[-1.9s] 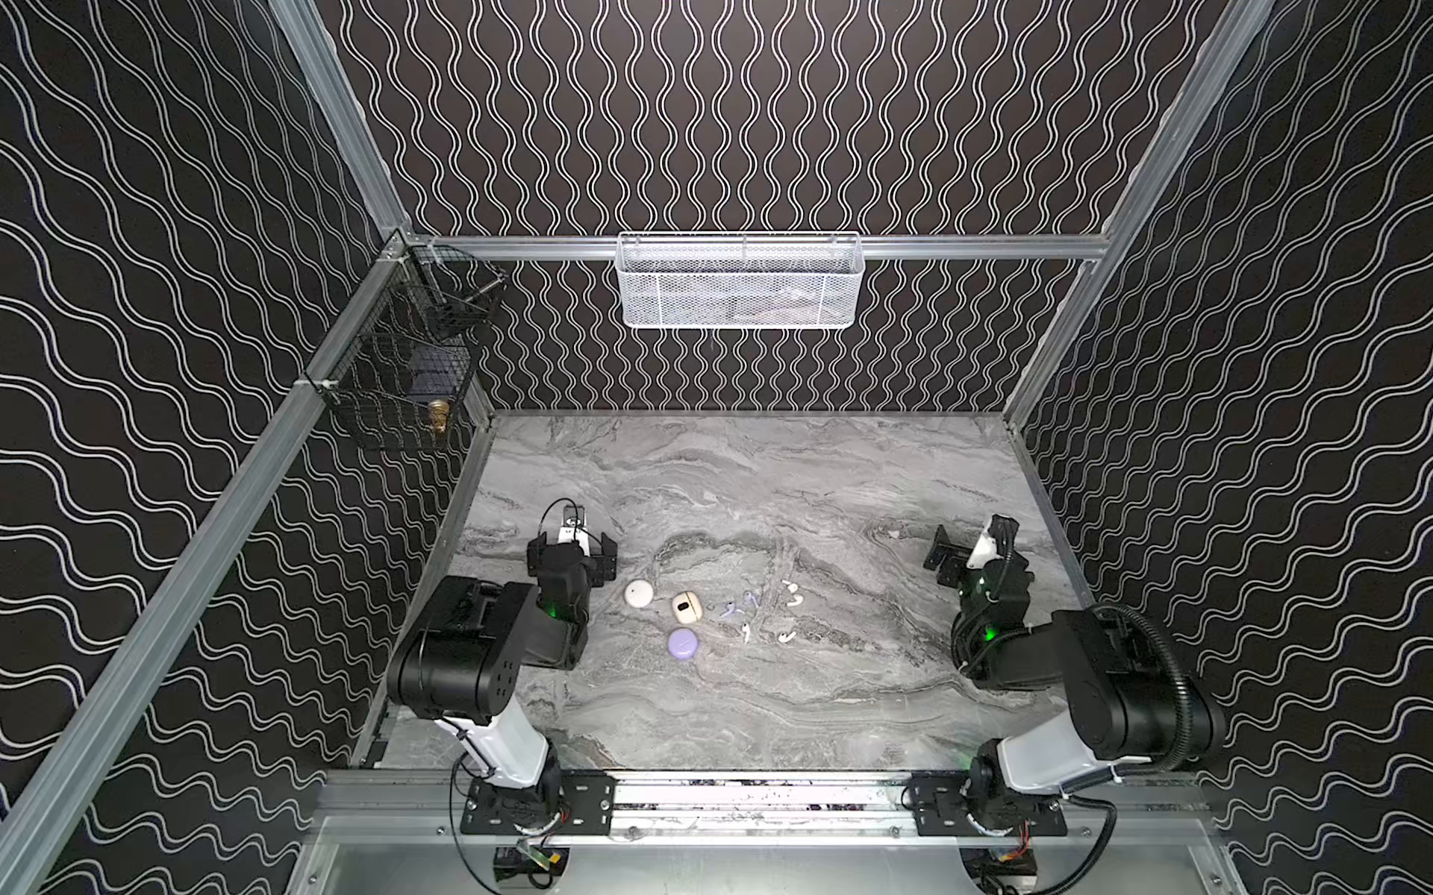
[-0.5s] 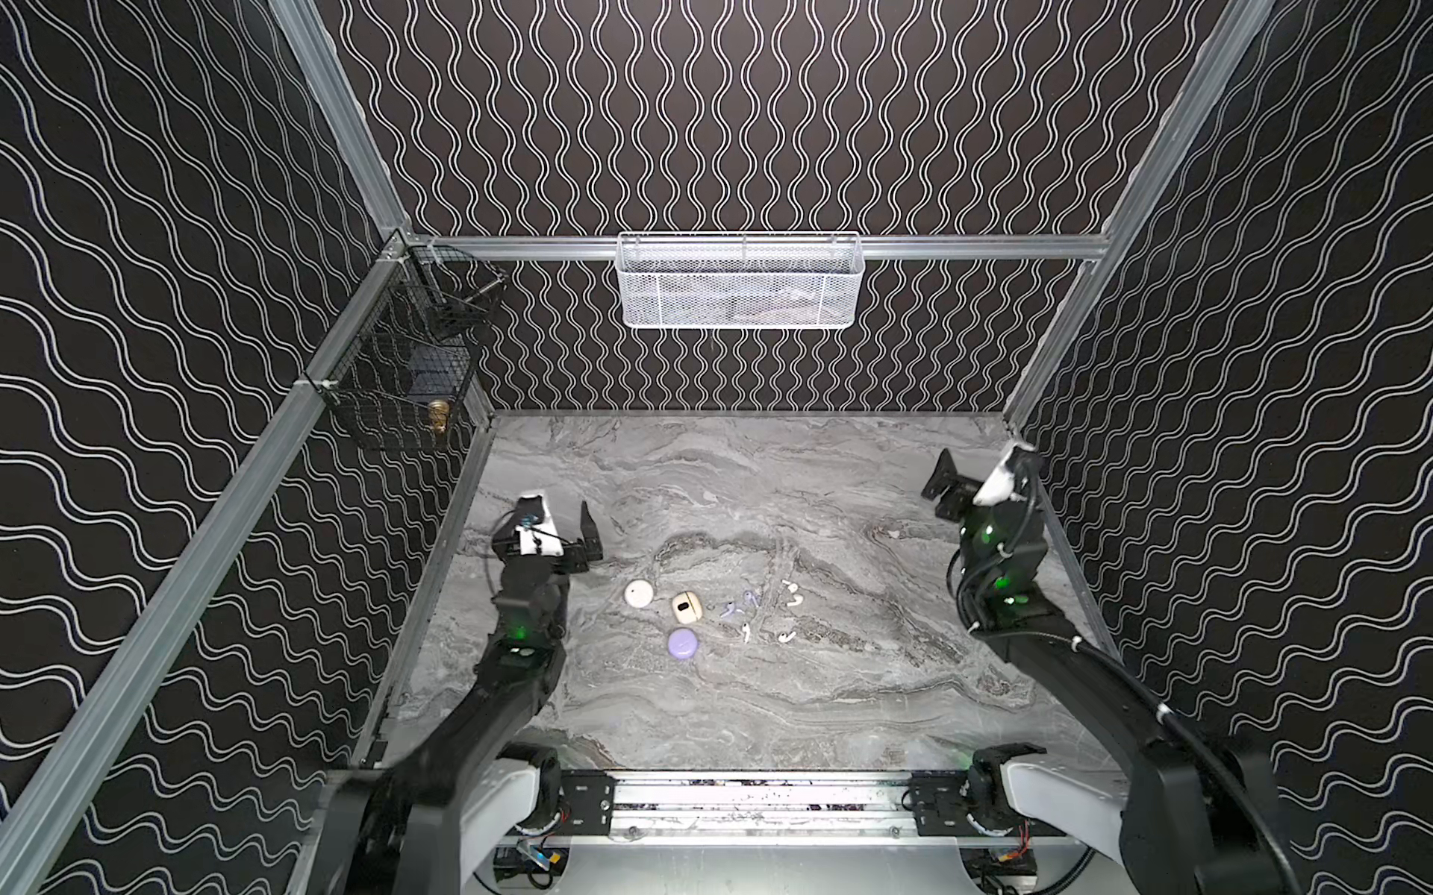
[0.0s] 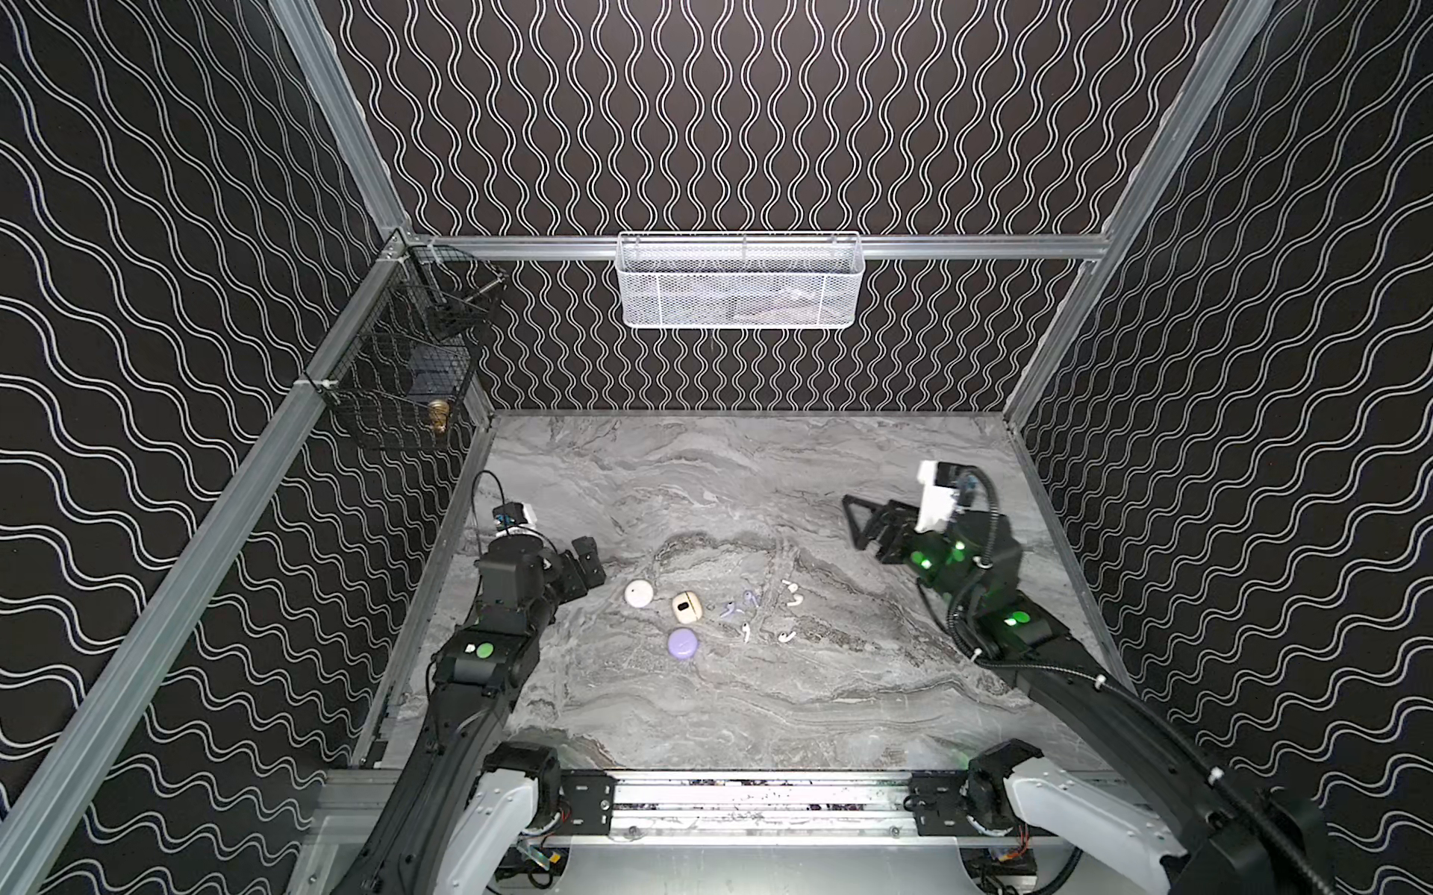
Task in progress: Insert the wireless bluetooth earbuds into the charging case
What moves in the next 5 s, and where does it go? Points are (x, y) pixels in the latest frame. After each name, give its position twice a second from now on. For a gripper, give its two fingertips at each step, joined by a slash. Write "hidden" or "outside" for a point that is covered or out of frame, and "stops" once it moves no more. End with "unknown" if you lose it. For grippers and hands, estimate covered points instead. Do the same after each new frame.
cream charging case: (685, 606) (685, 606) hidden hidden hidden hidden (724, 493) (731, 497) (726, 508) (714, 521) (712, 519)
robot's left gripper: (536, 563)/(591, 542) (545, 616)/(599, 594) (555, 610)/(608, 591) (554, 611)/(607, 591) (553, 609)/(606, 590) (563, 585)/(614, 565) (596, 487)/(643, 478) (636, 470)/(669, 474) (699, 509)/(728, 519) (699, 519)/(720, 526) (709, 525)/(723, 530)
robot's right gripper: (842, 500)/(885, 501) (706, 585)/(746, 569) (678, 605)/(712, 587) (673, 617)/(702, 599) (676, 620)/(696, 607) (694, 605)/(713, 589) (709, 485)/(726, 466) (721, 512)/(734, 487) (719, 533)/(732, 505) (705, 531)/(718, 503) (705, 536)/(718, 507)

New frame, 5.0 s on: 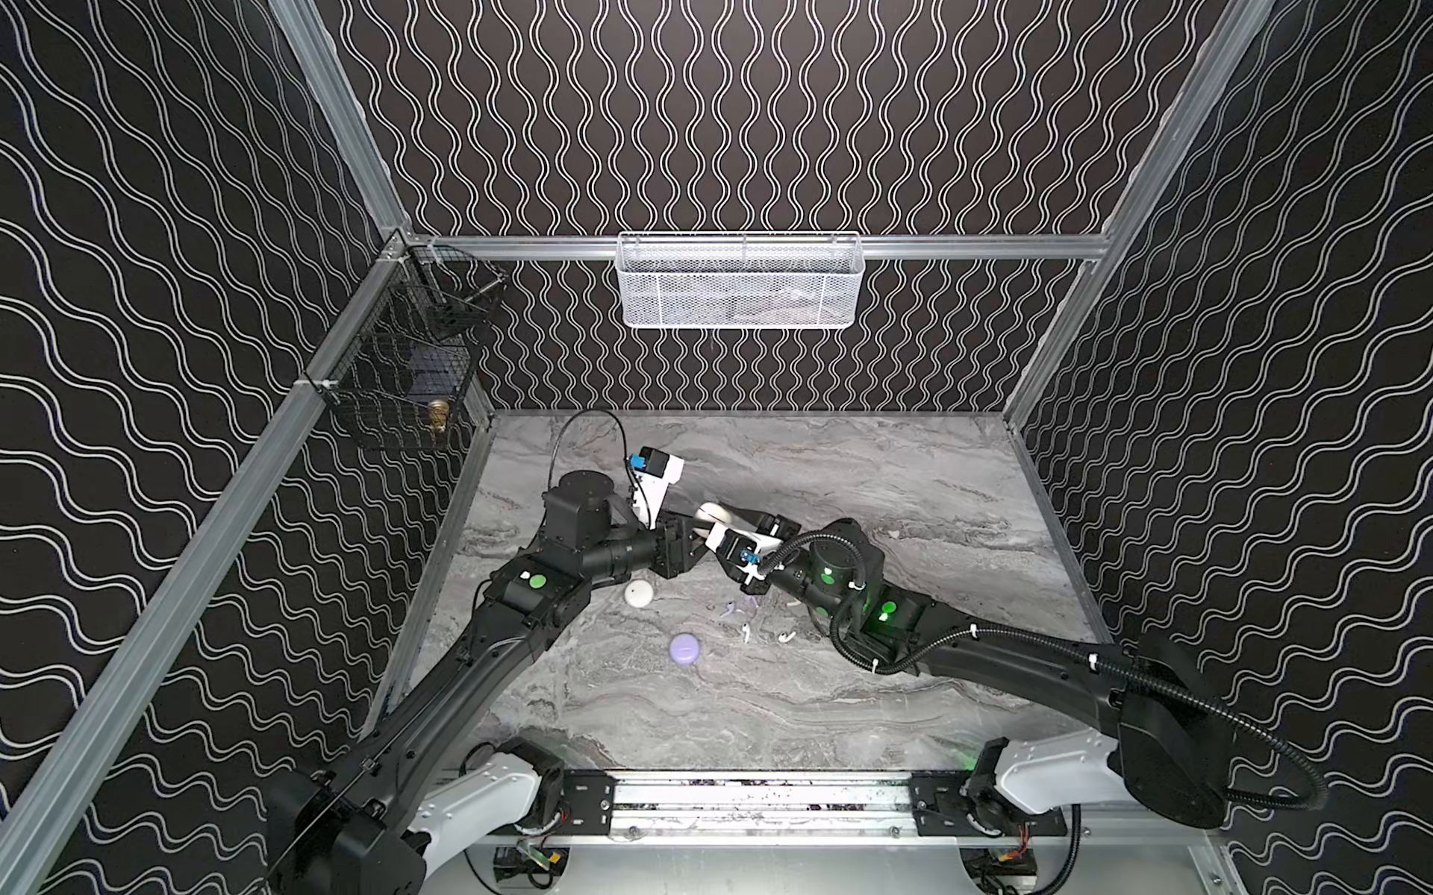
cream charging case: (712, 519) (712, 505) (714, 512) (721, 526) (725, 528) (723, 529) (720, 535) (700, 521) (686, 532) (690, 550) (699, 556)
robot's left gripper: (709, 525)/(723, 530) (715, 527)/(718, 528) (710, 516)/(717, 524) (723, 529)/(728, 539) (728, 532)/(732, 543) (727, 532)/(732, 544) (732, 555)/(735, 568) (690, 521)/(695, 531) (692, 528)/(697, 538) (690, 558)/(695, 568) (703, 561)/(708, 571)
robot's right gripper: (705, 536)/(718, 507) (701, 548)/(724, 501) (738, 565)/(767, 517) (742, 539)/(763, 508) (731, 533)/(751, 504) (734, 531)/(754, 503) (764, 505)/(793, 479) (832, 466)/(888, 464) (798, 569)/(832, 569) (798, 608)/(823, 608) (794, 601)/(818, 601)

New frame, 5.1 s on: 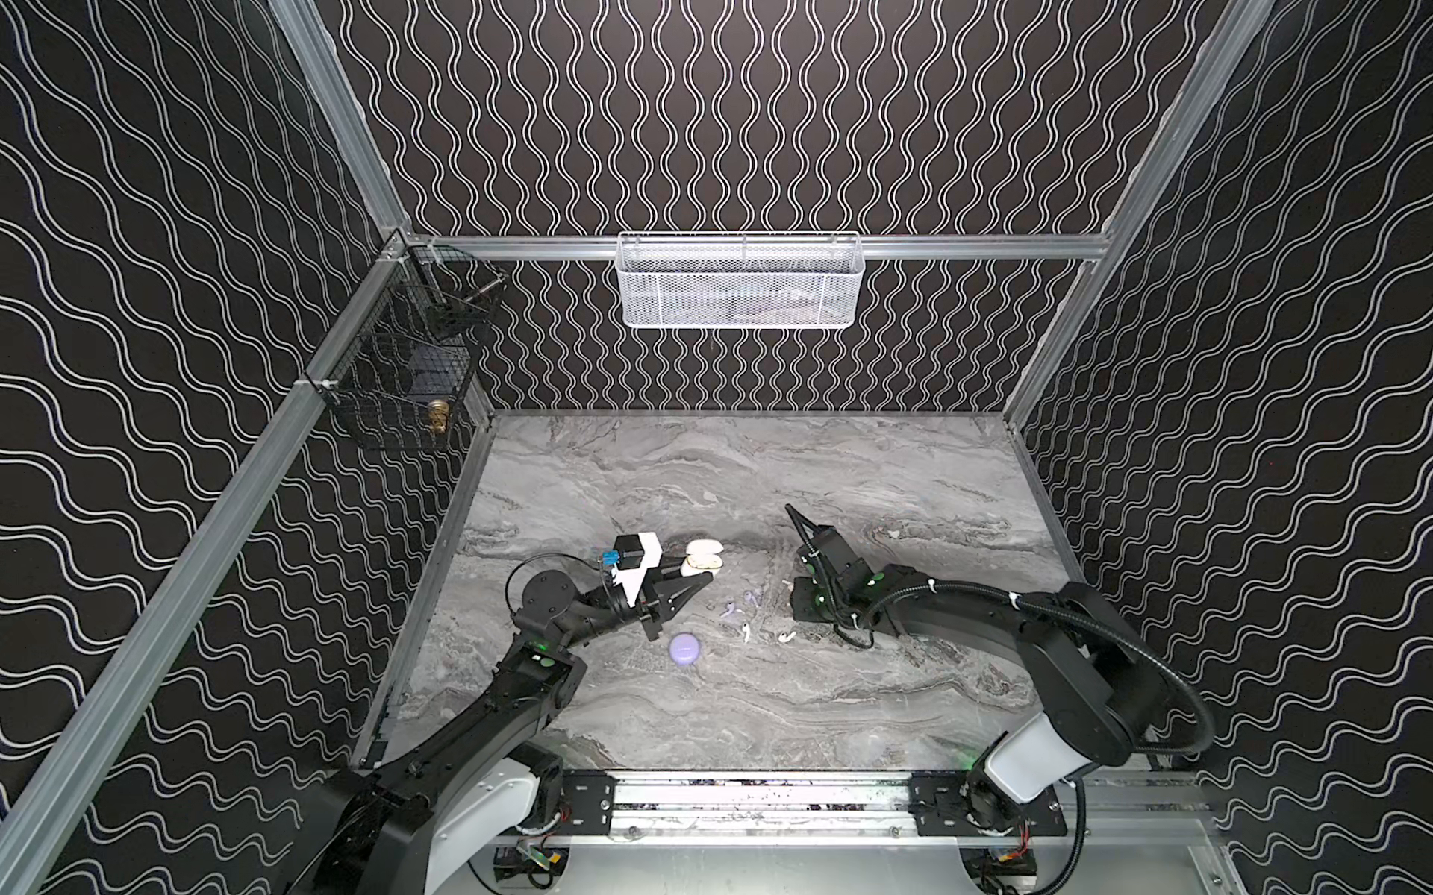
robot's right gripper: (791, 599)/(814, 598) (781, 592)/(798, 592) (796, 596)/(817, 595) (799, 607)/(826, 605) (803, 615)/(832, 612) (800, 615)/(826, 613) (795, 608)/(813, 607) (798, 607)/(810, 606) (802, 597)/(811, 596) (800, 541)/(809, 541) (782, 555)/(791, 552)

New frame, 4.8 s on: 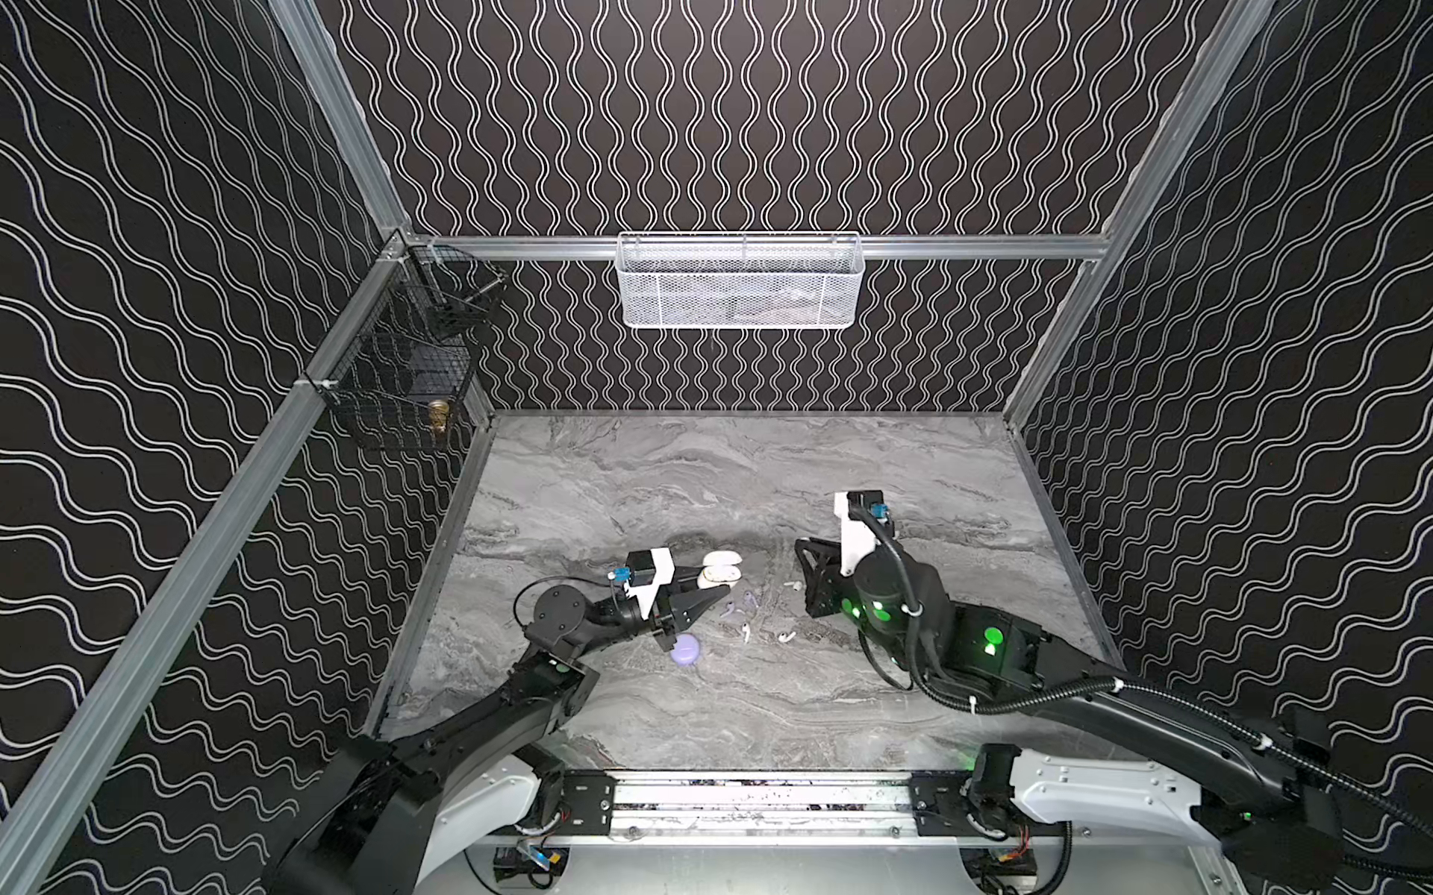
robot's right gripper: (797, 543)/(806, 542) (749, 583)/(757, 577) (732, 599)/(739, 590) (726, 589)/(734, 581) stops

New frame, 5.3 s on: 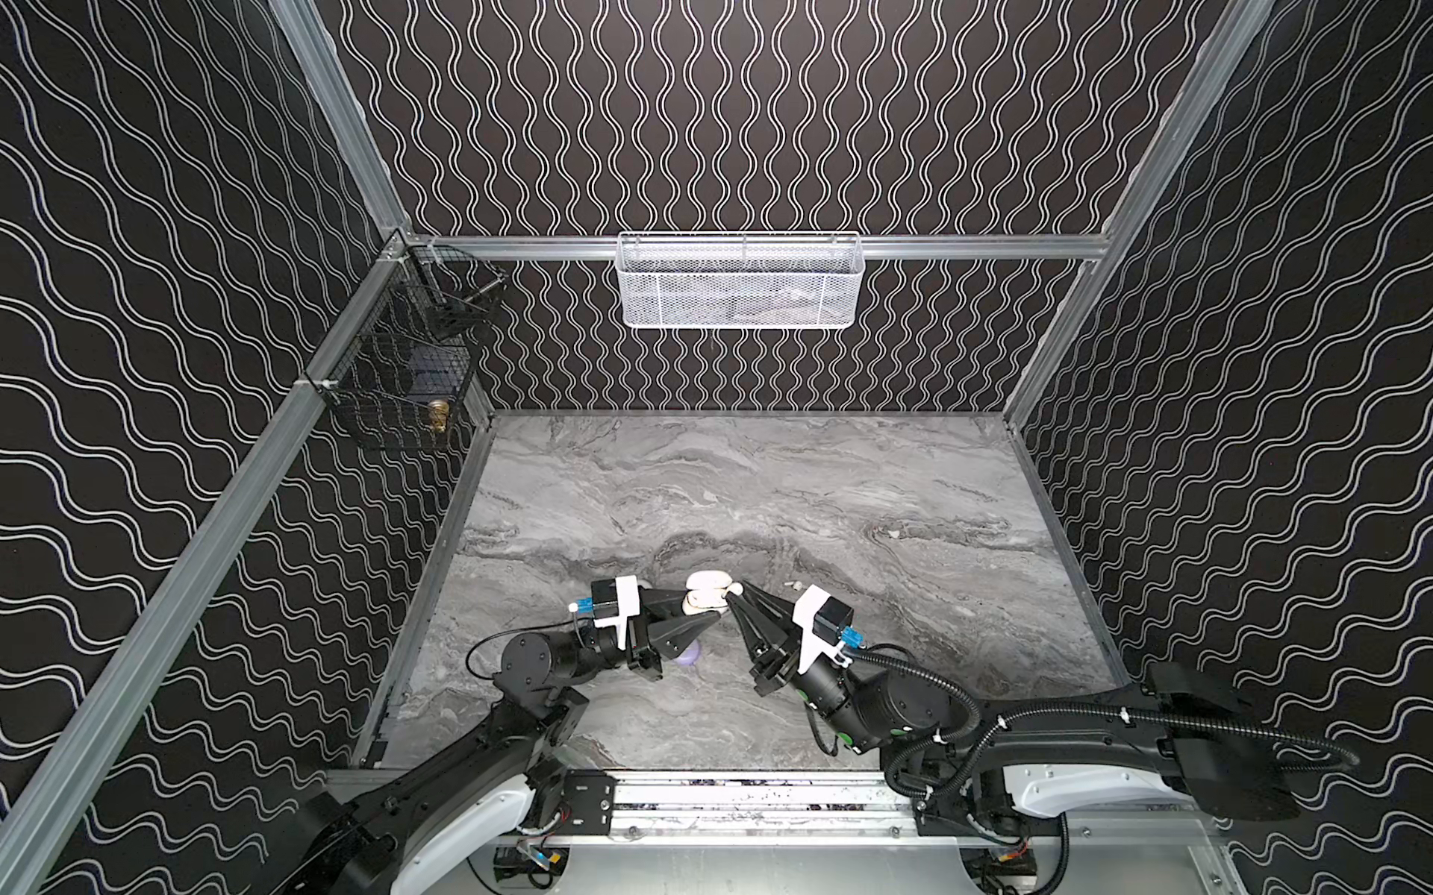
cream charging case: (708, 591) (704, 589) (701, 593) (700, 597) (694, 592) (687, 578) (652, 529) (655, 545) stops
cream earbud: (734, 588) (729, 588) (716, 586) (716, 591) hidden (708, 704) (746, 631) hidden hidden hidden hidden
robot's left gripper: (713, 597)/(716, 611) (713, 595)/(716, 609) (710, 598)/(713, 612) (708, 604)/(710, 618) (700, 598)/(703, 612) (697, 578)/(702, 592) (658, 535)/(666, 541) (663, 553)/(669, 561) stops
robot's right gripper: (729, 596)/(737, 588) (727, 598)/(735, 589) (711, 595)/(719, 586) (716, 597)/(724, 589) (722, 604)/(728, 597) (724, 601)/(738, 587) (773, 581)/(796, 572) (730, 650)/(749, 643) (722, 636)/(739, 629) stops

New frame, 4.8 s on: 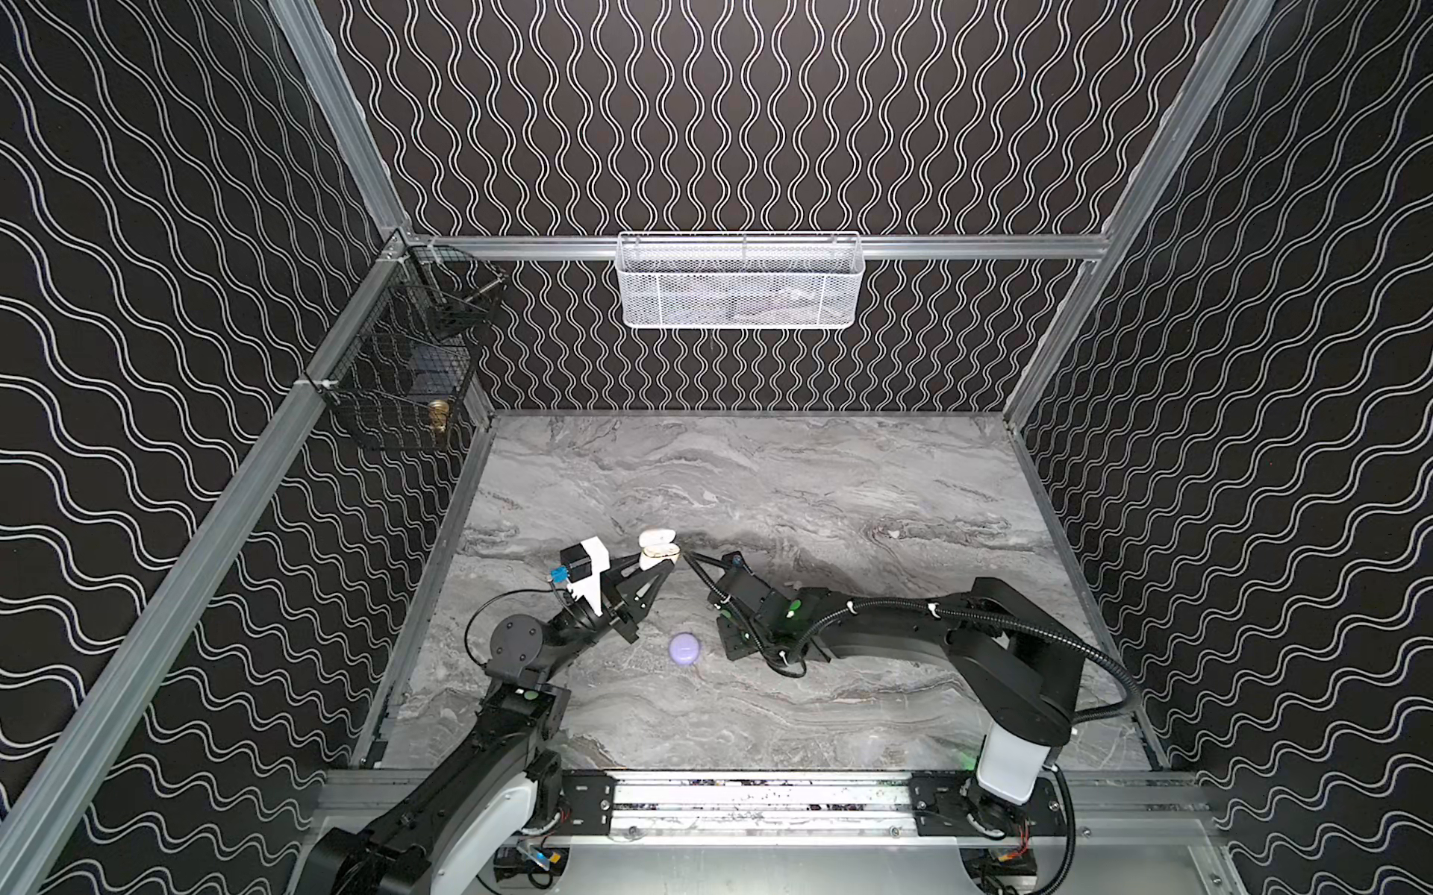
robot's right gripper: (726, 628)/(741, 621) (726, 629)/(741, 622) (731, 646)/(746, 640) (723, 659)/(738, 651) (710, 665)/(725, 657) (705, 675)/(720, 667) (690, 674)/(705, 666) (696, 653)/(717, 640) (695, 662)/(713, 649) stops

